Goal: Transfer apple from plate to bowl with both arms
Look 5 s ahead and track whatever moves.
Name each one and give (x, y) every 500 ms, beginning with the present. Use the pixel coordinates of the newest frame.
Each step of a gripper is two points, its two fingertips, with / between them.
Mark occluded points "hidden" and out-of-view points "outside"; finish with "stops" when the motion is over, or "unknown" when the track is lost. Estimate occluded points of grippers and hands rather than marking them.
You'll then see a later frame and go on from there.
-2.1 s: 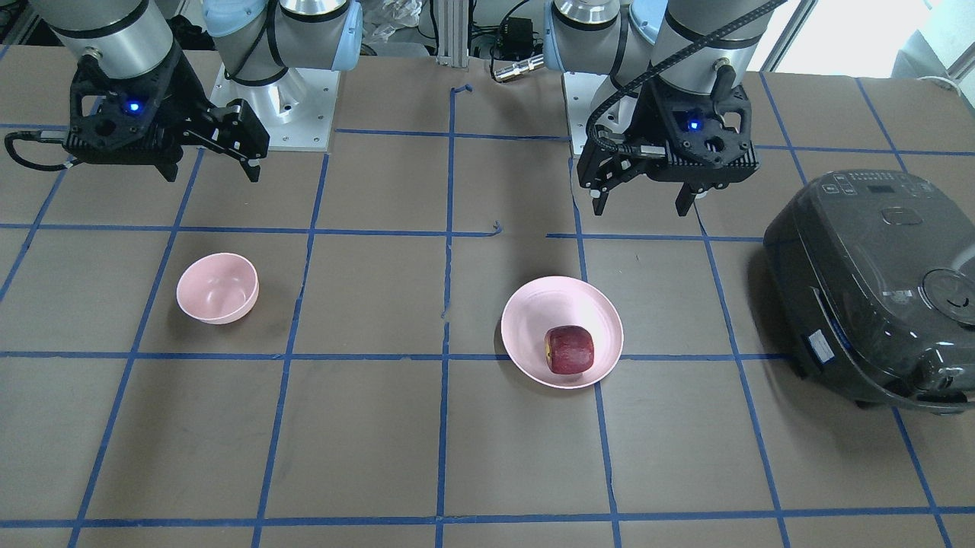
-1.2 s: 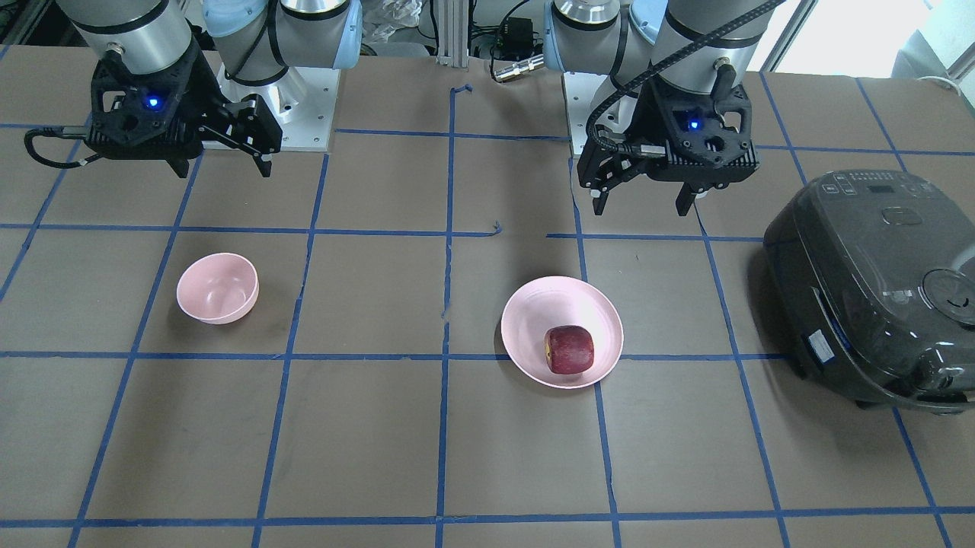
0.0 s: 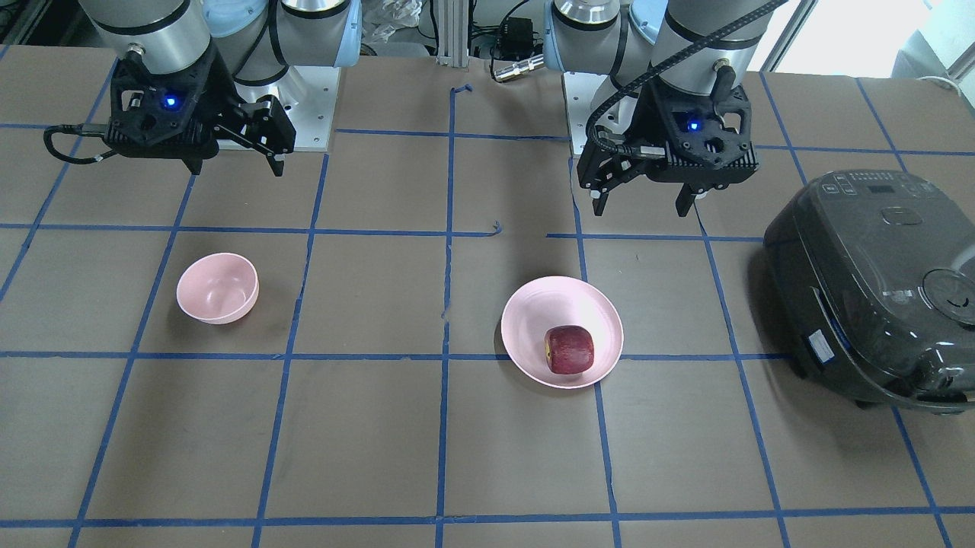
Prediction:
small pink bowl: (218, 288) (218, 288) (218, 288) (218, 288) (218, 288) (218, 288) (218, 288) (218, 288) (217, 286) (216, 284) (240, 282)
robot's left gripper: (674, 215)/(599, 215) (675, 216)/(600, 215) (676, 216)/(601, 216) (676, 217)/(601, 217) (680, 224)/(605, 224) (666, 284)/(594, 287) (630, 338)/(569, 343) (612, 353)/(556, 357) (588, 357)/(534, 360) (585, 355)/(536, 358) (601, 349)/(559, 352)
robot's right gripper: (277, 171)/(203, 169) (277, 171)/(203, 170) (278, 171)/(204, 170) (278, 171)/(204, 170) (277, 172)/(204, 171) (270, 190)/(199, 189) (208, 241)/(145, 244) (202, 284)/(146, 290) (213, 294)/(169, 299) (198, 294)/(193, 294) (194, 285)/(191, 285)

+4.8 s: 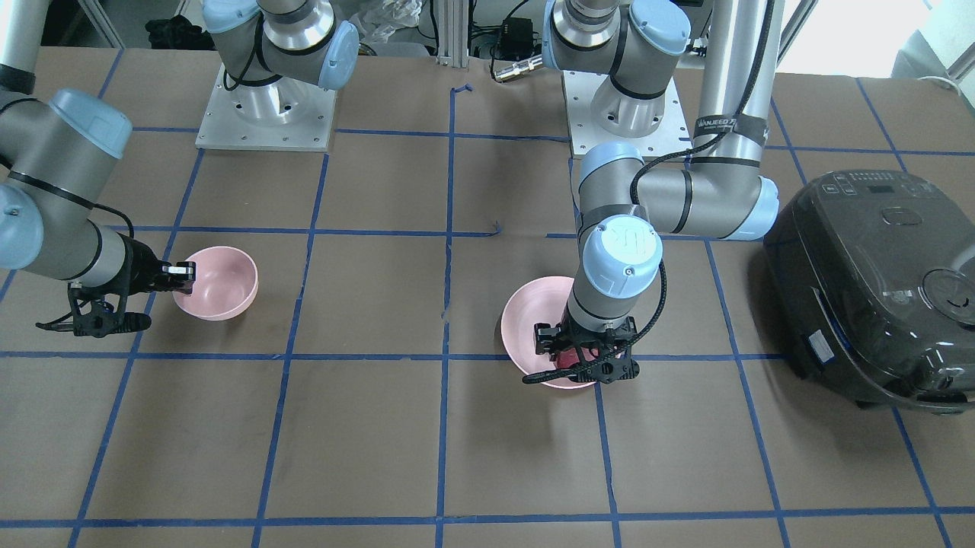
dark red apple: (570, 349) (568, 333) (566, 318) (549, 311) (527, 305) (471, 293) (407, 279) (395, 280) (385, 282) stops
small pink bowl: (215, 283) (289, 281) (364, 279) (383, 280) stops
robot's left gripper: (592, 354)/(550, 357) (614, 337)/(571, 342) (595, 324)/(550, 326) (567, 310)/(522, 311) (552, 310)/(507, 313) (493, 294)/(448, 298) (422, 286)/(377, 288) (409, 288)/(367, 292) (410, 282)/(359, 286) (435, 277)/(378, 280) (548, 280)/(486, 277)
robot's right gripper: (190, 288)/(188, 288) (248, 284)/(246, 285) (339, 285)/(337, 286) (358, 284)/(355, 284) (363, 285)/(328, 293) (308, 257)/(244, 265) (268, 213)/(195, 218) (262, 206)/(186, 209) (258, 203)/(181, 205) (258, 204)/(182, 200) (258, 200)/(183, 195)

